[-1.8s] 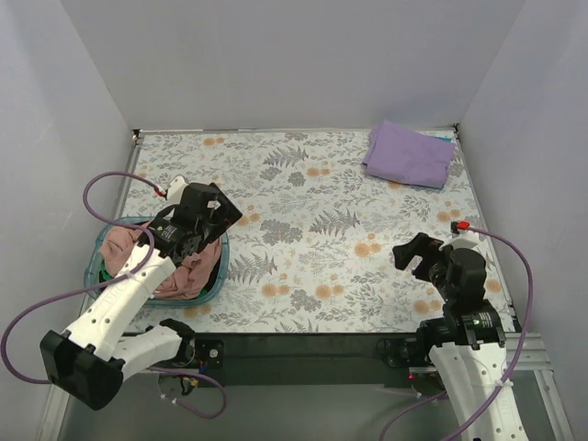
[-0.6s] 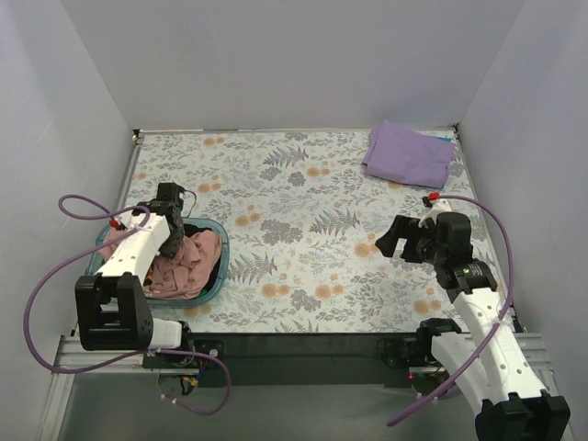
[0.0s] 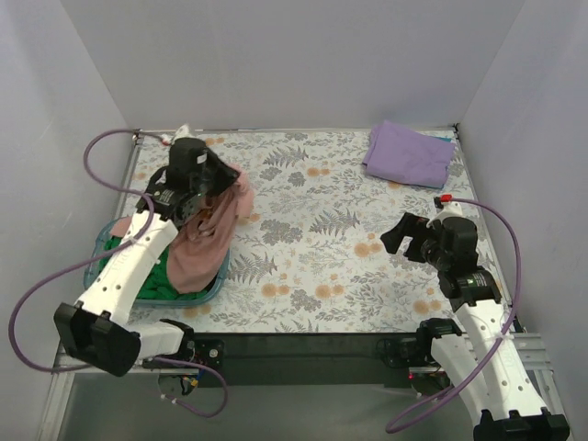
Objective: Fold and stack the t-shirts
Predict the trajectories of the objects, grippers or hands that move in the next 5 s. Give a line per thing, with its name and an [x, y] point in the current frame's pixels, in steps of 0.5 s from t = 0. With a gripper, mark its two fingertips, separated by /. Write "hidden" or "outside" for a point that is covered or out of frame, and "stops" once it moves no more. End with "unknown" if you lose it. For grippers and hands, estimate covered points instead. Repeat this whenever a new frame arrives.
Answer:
pink t-shirt: [197, 231] [327, 220] [350, 244] [342, 255] [342, 254] [343, 254] [346, 222] [376, 204] [380, 216] [336, 232] [316, 239]
robot's left gripper: [237, 174]/[239, 173] [346, 180]/[348, 181] [268, 215]/[301, 214] [257, 256]/[288, 250] [267, 264]/[293, 258] [284, 255]/[286, 254] [270, 180]/[272, 179] [197, 133]/[198, 133] [214, 120]/[216, 120] [227, 184]/[252, 168] [219, 165]/[245, 147]
robot's right gripper: [382, 235]/[409, 241] [392, 229]/[420, 239] [391, 243]/[420, 251] [377, 260]/[403, 267] [363, 242]/[382, 248] [377, 233]/[377, 233] [434, 157]/[434, 157] outside outside [397, 110]/[435, 113] [411, 106]/[453, 113]

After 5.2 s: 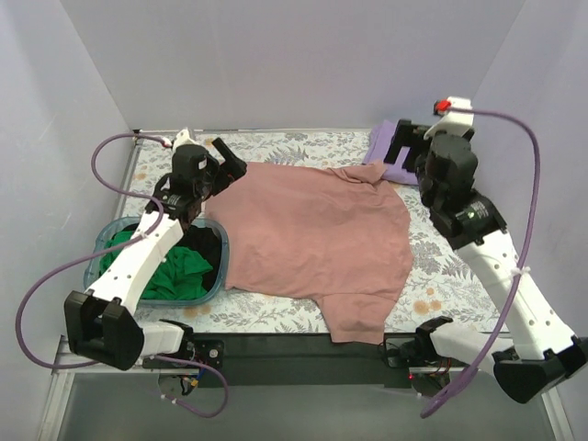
pink t-shirt: [316, 239] [315, 238] [325, 236] [342, 232] stops
blue plastic basket: [157, 262] [157, 262] [157, 262] [157, 262] [153, 261] [144, 260] [141, 259] stops
green t-shirt: [154, 266] [154, 266] [154, 266] [154, 266] [150, 266] [140, 264] [136, 263] stops
black t-shirt: [165, 259] [165, 259] [165, 259] [165, 259] [161, 259] [153, 257] [149, 256] stops
robot's left gripper: [219, 180]/[245, 163] [220, 215]/[245, 197] [223, 223]/[247, 206] [233, 230]/[257, 214] [241, 274]/[269, 258] [233, 277]/[252, 261] [242, 276]/[249, 270] [246, 272]/[247, 271] [230, 266]/[232, 264] stops
robot's right gripper: [392, 139]/[431, 143] [358, 222]/[388, 222] [380, 207]/[406, 213] [406, 194]/[430, 205] [424, 195]/[447, 208] [421, 189]/[447, 202] [421, 190]/[449, 204] [396, 213]/[427, 221] [364, 290]/[396, 290] [377, 324]/[406, 323] [387, 328]/[408, 326]

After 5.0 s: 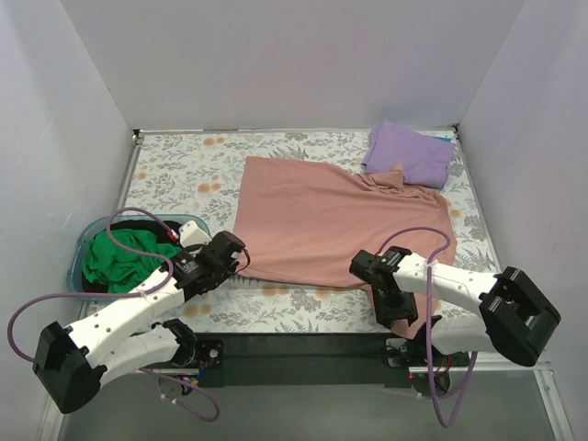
pink t-shirt: [346, 232] [346, 232] [342, 227] [339, 224] [335, 231] [336, 230] [335, 221] [336, 218] stops
robot's left gripper: [227, 264]/[228, 263] [227, 260]/[228, 259] [235, 251]/[236, 250] [232, 250]/[233, 249] [226, 267]/[228, 265] [230, 252]/[231, 251] [234, 227]/[235, 226] [236, 219]/[238, 217] [230, 219]/[249, 196] [240, 243]/[262, 223] [240, 244]/[262, 223]
robot's right gripper: [390, 326]/[409, 324] [392, 314]/[392, 314] [397, 272]/[397, 272] [405, 279]/[405, 279] [404, 292]/[404, 292] [416, 269]/[416, 269] [410, 240]/[410, 240] [409, 217]/[409, 217] [397, 210]/[423, 203] [390, 235]/[408, 236] [405, 232]/[405, 232]

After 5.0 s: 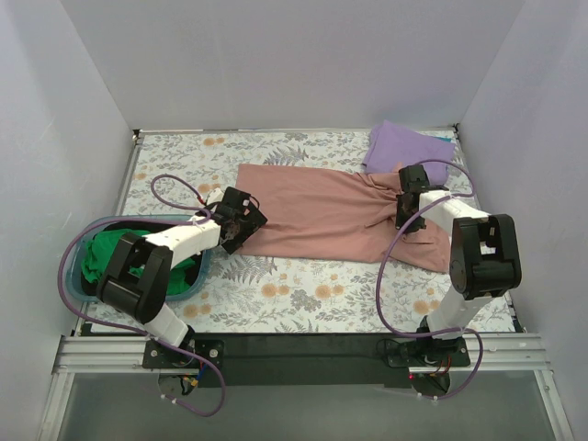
pink t-shirt: [337, 215] [337, 215] [337, 215] [336, 214] [336, 214] [336, 214] [345, 219] [350, 220] [349, 221] [347, 235] [346, 243]
robot's left gripper: [240, 244]/[262, 223] [239, 242]/[262, 222] [238, 242]/[262, 222] [239, 242]/[263, 221] [235, 253]/[259, 232] [230, 258]/[254, 237] [229, 259]/[253, 238] [235, 259]/[251, 244] [242, 250]/[243, 249] [233, 259]/[234, 257] [230, 278]/[232, 277]
robot's right gripper: [406, 231]/[406, 231] [419, 207]/[419, 207] [419, 215]/[451, 217] [420, 262]/[446, 279] [425, 256]/[446, 273] [431, 255]/[452, 273] [449, 267]/[449, 267] [458, 269]/[458, 269] [463, 261]/[463, 261] [478, 259]/[478, 259] [479, 274]/[479, 274]

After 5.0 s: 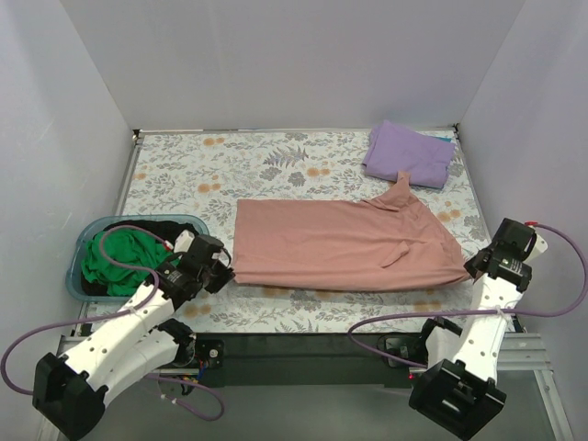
pink t-shirt: [345, 243] [360, 206] [365, 204] [360, 187] [354, 140] [347, 186] [344, 214] [345, 220] [346, 226] stops
robot's left gripper: [231, 275]/[232, 274] [235, 195]/[236, 194] [192, 159]/[193, 157] [212, 122]/[214, 121] [203, 125]/[204, 123] [231, 257]/[232, 255] [225, 263]/[226, 261] [226, 280]/[236, 267] [239, 267]/[257, 249] [238, 248]/[254, 235] [235, 252]/[242, 246]
robot's right gripper: [477, 273]/[477, 273] [517, 193]/[517, 193] [553, 157]/[553, 157] [520, 110]/[520, 110] [498, 127]/[498, 127] [442, 240]/[442, 240] [461, 257]/[461, 257] [465, 267]/[471, 273] [451, 238]/[478, 259] [404, 247]/[433, 259] [408, 254]/[436, 267]

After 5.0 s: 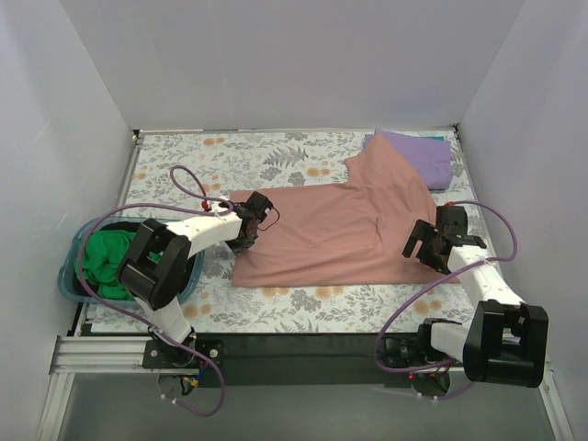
blue plastic basket: [131, 262] [131, 262] [131, 262] [131, 262] [131, 262] [131, 262] [132, 262] [144, 264] [156, 266] stops
green t-shirt: [127, 266] [127, 266] [127, 266] [127, 266] [127, 266] [127, 266] [127, 266] [140, 268] [153, 270] stops
black t-shirt: [140, 259] [140, 259] [140, 259] [140, 259] [140, 259] [140, 259] [140, 259] [152, 261] [164, 263] stops
robot's left gripper: [238, 249]/[239, 248] [229, 253]/[231, 252] [224, 252]/[237, 243] [228, 252]/[229, 251] [222, 246]/[223, 245] [208, 244]/[230, 225] [189, 257]/[211, 233] [211, 264]/[237, 245] [217, 252]/[244, 231] [249, 234]/[277, 217] [261, 245]/[289, 231]
robot's right gripper: [408, 255]/[436, 268] [407, 256]/[436, 268] [407, 259]/[436, 271] [407, 260]/[436, 272] [407, 260]/[436, 272] [406, 261]/[435, 273] [403, 260]/[432, 271] [403, 260]/[431, 271] [403, 259]/[431, 270] [403, 244]/[432, 255] [396, 241]/[423, 250]

